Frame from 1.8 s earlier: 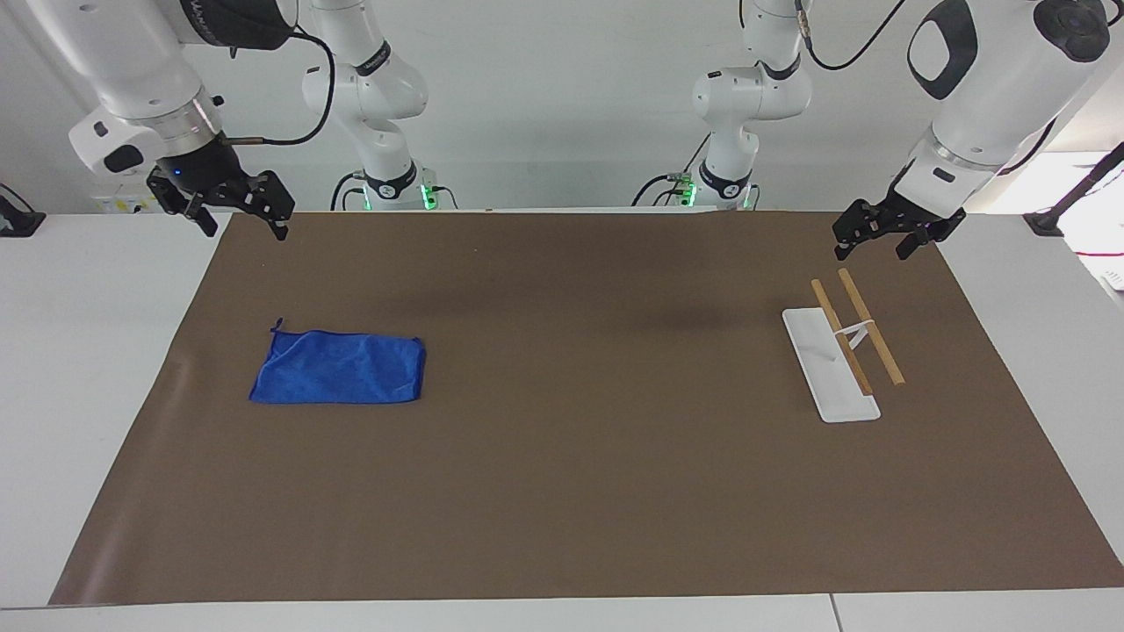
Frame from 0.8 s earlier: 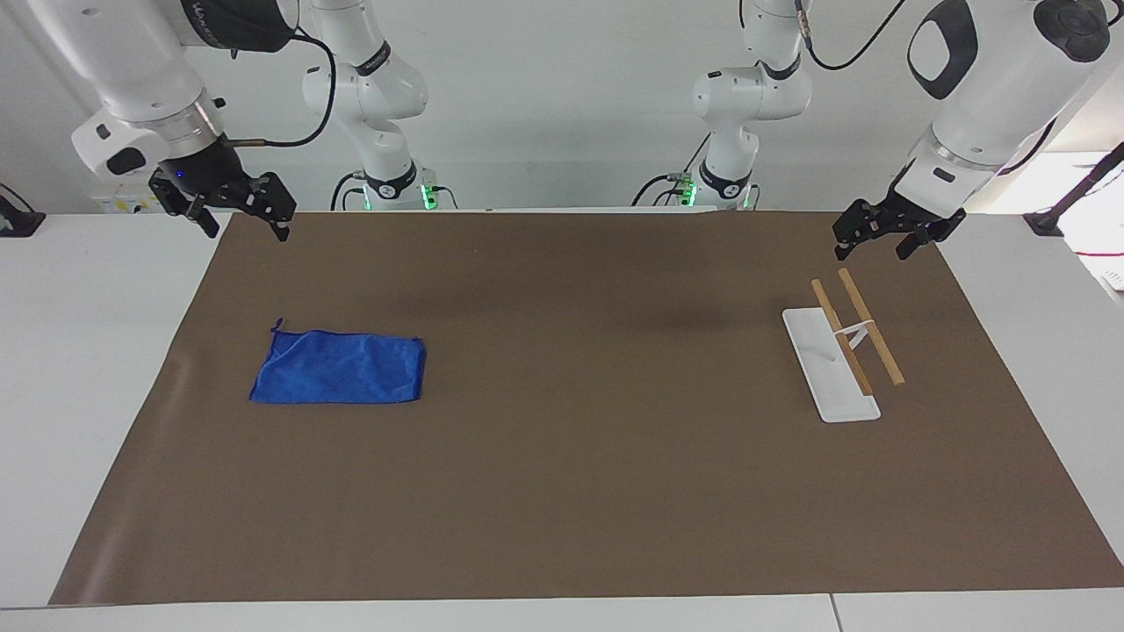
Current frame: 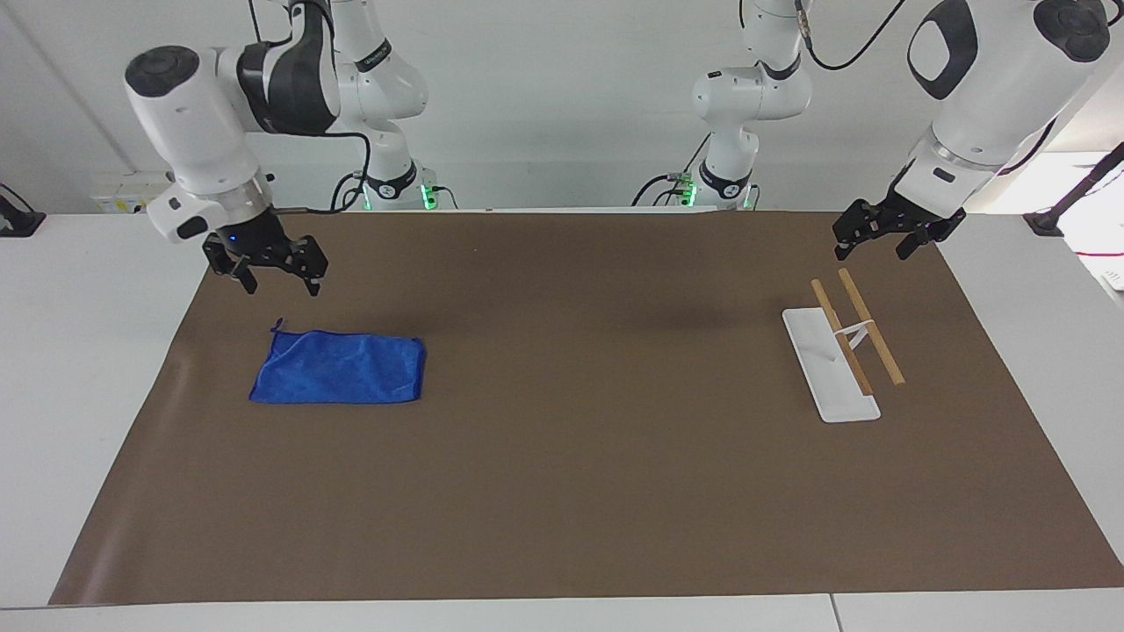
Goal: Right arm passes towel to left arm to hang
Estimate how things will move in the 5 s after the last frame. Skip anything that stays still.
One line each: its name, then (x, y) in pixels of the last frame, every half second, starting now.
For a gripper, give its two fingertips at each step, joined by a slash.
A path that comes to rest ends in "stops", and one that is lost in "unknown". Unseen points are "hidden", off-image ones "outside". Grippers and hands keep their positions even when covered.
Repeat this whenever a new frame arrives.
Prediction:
blue towel: (339, 367) (339, 367) (339, 367) (342, 369) (357, 369) (414, 358) (513, 340) (614, 322) (673, 299) (694, 285) (697, 284)
robot's left gripper: (843, 255)/(900, 254) (843, 255)/(900, 254) (843, 255)/(900, 254) (843, 255)/(900, 254) (821, 254)/(879, 256) (835, 255)/(892, 255) (839, 256)/(894, 256) (815, 279)/(851, 271) (759, 337)/(771, 317) (706, 354)/(708, 328) (727, 337)/(723, 309)
robot's right gripper: (255, 290)/(314, 292) (296, 350)/(347, 351) (287, 366)/(336, 367) (304, 375)/(335, 373) (331, 368)/(333, 368) (383, 333)/(385, 333) (516, 318)/(518, 318) (613, 303)/(614, 304) (667, 272)/(667, 272) (697, 254)/(697, 255) (697, 255)/(698, 256)

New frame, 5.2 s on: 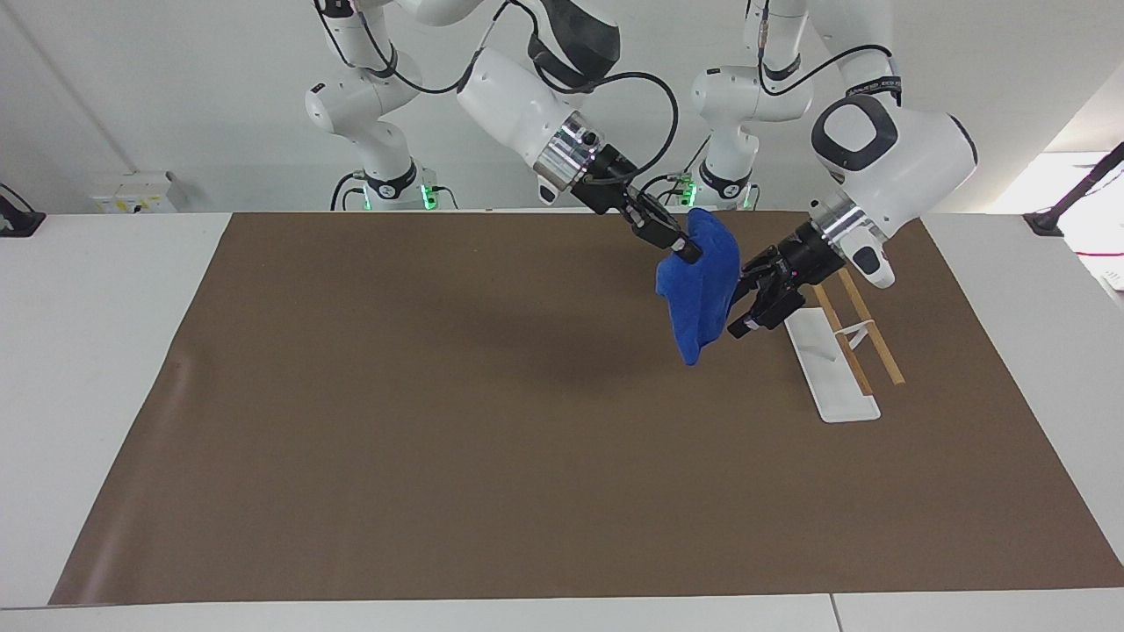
blue towel: (697, 284) (697, 285) (702, 288) (711, 295) (738, 324) (799, 348) (850, 347) (876, 339) (878, 337) (869, 341) (855, 348)
robot's left gripper: (736, 332)/(728, 303) (724, 338)/(709, 303) (723, 342)/(715, 326) (735, 338)/(735, 337) (767, 343)/(767, 342) (823, 352)/(823, 351) (876, 346)/(875, 345) (937, 329)/(936, 328) (951, 323)/(950, 322) (953, 321)/(948, 318) (982, 321)/(947, 299)
robot's right gripper: (697, 257)/(698, 257) (697, 257)/(697, 258) (697, 258)/(697, 259) (697, 259)/(697, 260) (673, 275)/(683, 279) (543, 344)/(584, 343) (387, 358)/(443, 358) (286, 274)/(346, 278) (247, 223)/(309, 231) stops

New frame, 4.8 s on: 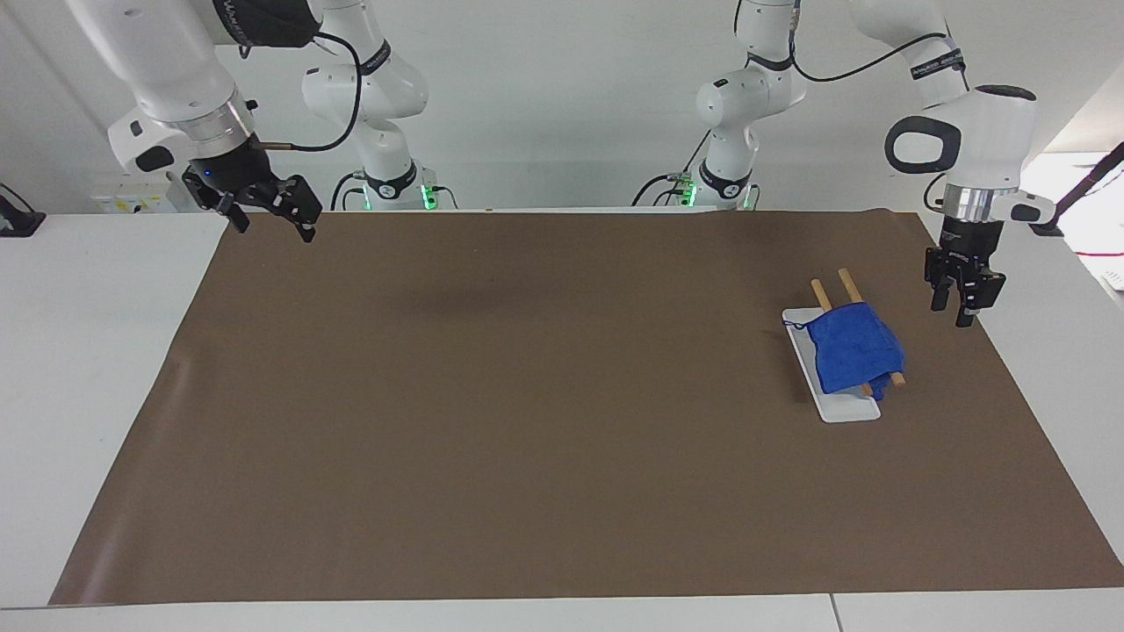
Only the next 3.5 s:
robot's left gripper: (965, 324)/(943, 311) (976, 312)/(957, 288) (880, 312)/(919, 302) (835, 273)/(887, 270) (859, 233)/(915, 233) stops

